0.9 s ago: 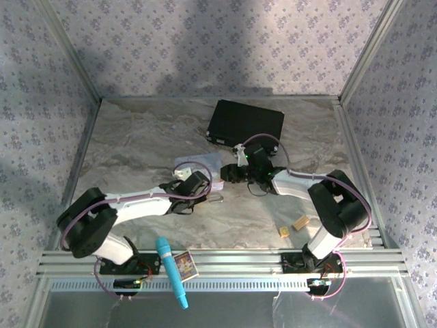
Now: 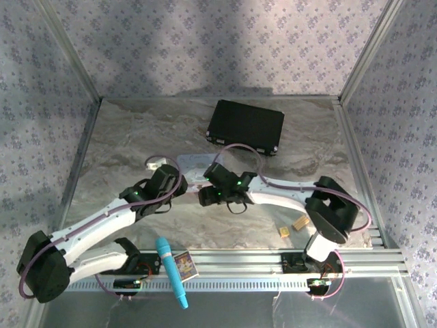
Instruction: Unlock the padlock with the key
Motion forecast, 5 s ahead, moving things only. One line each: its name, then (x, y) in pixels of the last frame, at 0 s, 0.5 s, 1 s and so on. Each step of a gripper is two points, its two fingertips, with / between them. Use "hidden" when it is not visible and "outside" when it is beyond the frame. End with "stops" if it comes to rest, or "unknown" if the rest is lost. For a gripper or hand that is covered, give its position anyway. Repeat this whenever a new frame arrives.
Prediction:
brass padlock with key: hidden hidden hidden hidden hidden hidden hidden (220, 213) (233, 209) (254, 203) (260, 201)
robot's left gripper: (174, 184)/(182, 181) (170, 191)/(178, 188) (169, 193)/(177, 190) (168, 194)/(176, 190) (161, 197)/(178, 189) (161, 199)/(178, 191) (161, 199)/(178, 191) (158, 200)/(180, 190) (158, 200)/(180, 190) (158, 201)/(180, 191) (147, 186)/(170, 175)
robot's right gripper: (204, 198)/(220, 195) (199, 196)/(212, 192) (198, 203)/(208, 199) (202, 203)/(216, 198) (205, 209)/(218, 206) (217, 213)/(229, 210) (215, 207)/(228, 203) (217, 210)/(227, 205) (223, 207)/(229, 204) (257, 199)/(264, 199) (254, 190)/(271, 191)

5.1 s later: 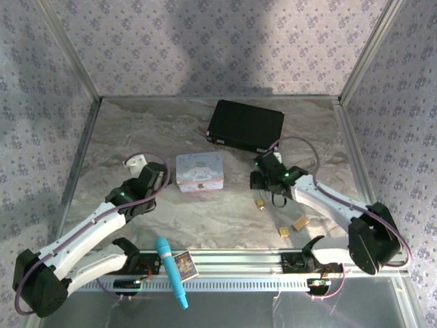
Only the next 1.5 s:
robot's left gripper: (138, 179)/(162, 169) (99, 177)/(123, 166) (110, 169)/(134, 162) (122, 161)/(145, 158)
robot's right gripper: (256, 180)/(276, 181) (294, 155)/(318, 159) (294, 161)/(317, 163) (293, 156)/(316, 158)

